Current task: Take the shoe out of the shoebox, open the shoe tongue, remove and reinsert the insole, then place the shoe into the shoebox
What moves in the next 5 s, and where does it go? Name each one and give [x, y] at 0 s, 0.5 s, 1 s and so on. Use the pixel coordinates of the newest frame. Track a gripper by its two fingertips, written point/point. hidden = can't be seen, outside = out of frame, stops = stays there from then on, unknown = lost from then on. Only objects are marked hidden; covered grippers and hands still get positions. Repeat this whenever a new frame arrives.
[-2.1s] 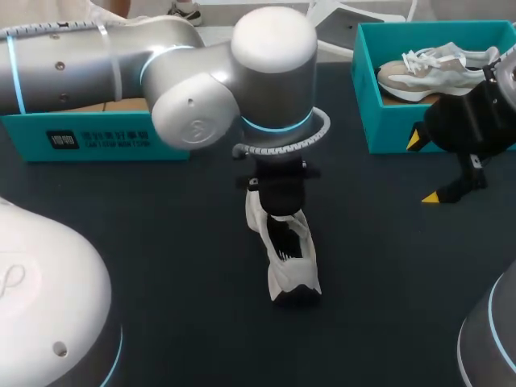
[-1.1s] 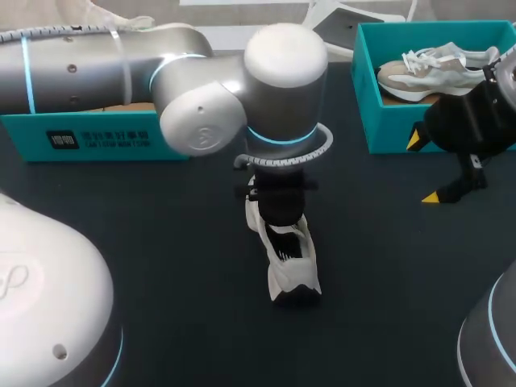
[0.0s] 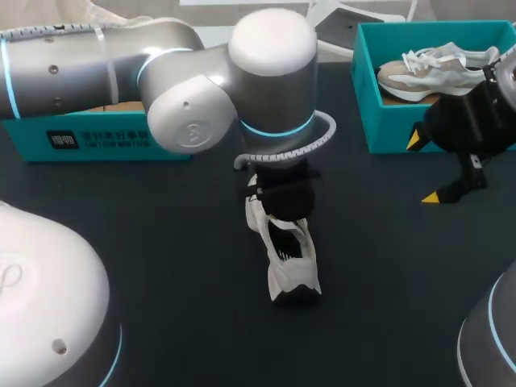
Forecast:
white sneaker with black logo: [283, 240] [283, 240] [283, 240] [283, 240] [283, 240] [283, 240] [283, 240] [277, 234] [272, 228] [258, 195] [239, 159]
robot's left gripper: [286, 217]/[276, 220] [292, 197]/[260, 215] [290, 207]/[258, 239] [279, 205]/[269, 245] [285, 233]/[297, 273] [294, 253]/[303, 295] [297, 274]/[304, 303] [295, 286]/[298, 301] [291, 289]/[293, 295] [267, 248]/[267, 254] [248, 201]/[247, 207]

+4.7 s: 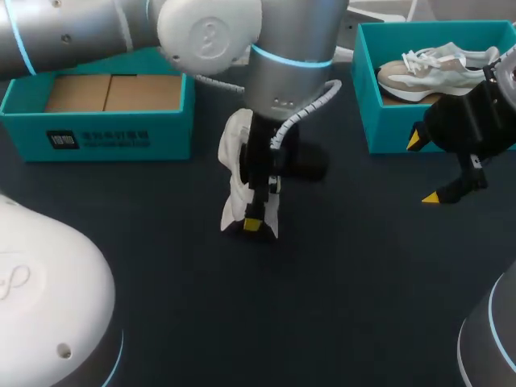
white sneaker with black logo: [250, 175] [231, 149] [213, 123] [177, 89] [116, 54] [73, 40] [60, 35] [34, 32] [27, 28] [40, 29] [54, 29]
robot's left gripper: [252, 228]/[251, 234] [245, 196]/[245, 202] [228, 177]/[226, 182] [164, 127]/[162, 131] [69, 83]/[64, 87] [45, 78]/[40, 81] [26, 68]/[21, 72] [9, 62]/[5, 66] [4, 57]/[0, 60] outside outside

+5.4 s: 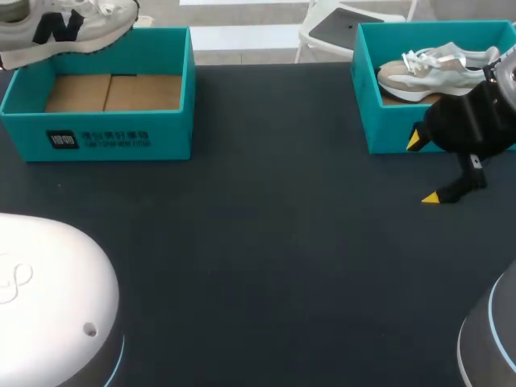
white sneaker with black logo: [64, 29] [67, 38] [78, 53] [88, 59] [95, 72] [99, 87] [100, 101] [100, 108] [100, 114] stops
robot's left gripper: outside outside [4, 52]/outside [24, 61]/[17, 59] [33, 74]/[27, 72] [37, 92]/[30, 90] [40, 109]/[33, 107] [42, 125]/[35, 123] [49, 130]/[31, 125] [56, 104]/[21, 98] [41, 75]/[2, 73]
robot's right gripper: [426, 203]/[412, 156] [426, 203]/[412, 156] [426, 203]/[412, 156] [426, 203]/[412, 156] [426, 203]/[412, 156] [426, 203]/[412, 156] [426, 203]/[412, 156] [426, 203]/[412, 156] [426, 203]/[412, 156] [426, 203]/[412, 156] [442, 172]/[435, 126]

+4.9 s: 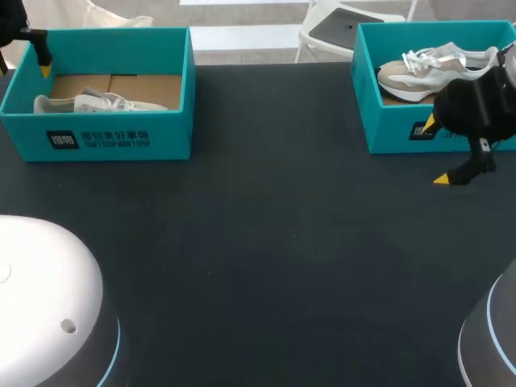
robot's left gripper: [45, 81]/[8, 78] [26, 70]/outside stops
robot's right gripper: [437, 189]/[426, 143] [453, 132]/[463, 92] [446, 131]/[463, 92] [481, 84]/[514, 59] [499, 51]/outside [499, 46]/outside [510, 33]/outside [487, 40]/outside [482, 44]/outside [473, 50]/[511, 52] [486, 56]/[504, 56]

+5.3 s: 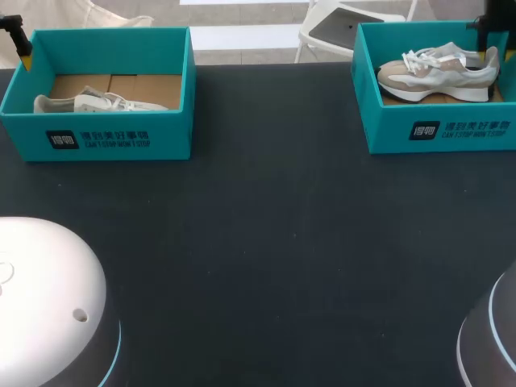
beige and white sneaker: [439, 75] [439, 75] [439, 74] [441, 70] [447, 44] [446, 23] [442, 15] [440, 16] [422, 26] [390, 46] [356, 69]
robot's right gripper: [484, 63]/[502, 62] [484, 75]/[502, 73] [492, 81]/[499, 80] [498, 72]/[504, 71] [512, 43]/outside [512, 19]/outside [512, 10]/outside [512, 12]/outside [495, 21]/[503, 19] [463, 48]/[471, 47] [430, 75]/[438, 73]

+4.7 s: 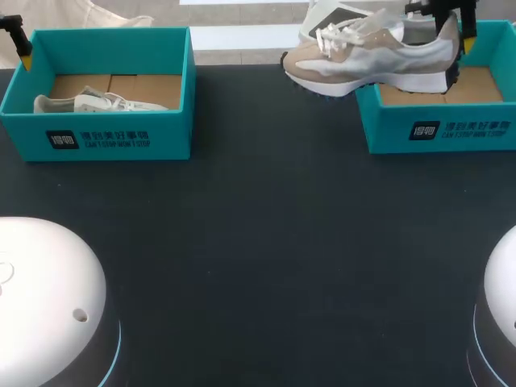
beige and white sneaker: [375, 56] [343, 77] [341, 76] [326, 110] [303, 160] [292, 178] [290, 190] [287, 209] [285, 228] [281, 239] [268, 241]
robot's right gripper: [453, 59]/[462, 58] [425, 79]/[434, 78] [424, 78]/[433, 77] [416, 106]/[425, 105] [386, 169]/[394, 168] [379, 180]/[387, 179] [375, 201]/[383, 200] [369, 229]/[376, 228] [362, 241]/[369, 240] [355, 237]/[361, 236] [342, 240]/[348, 239]

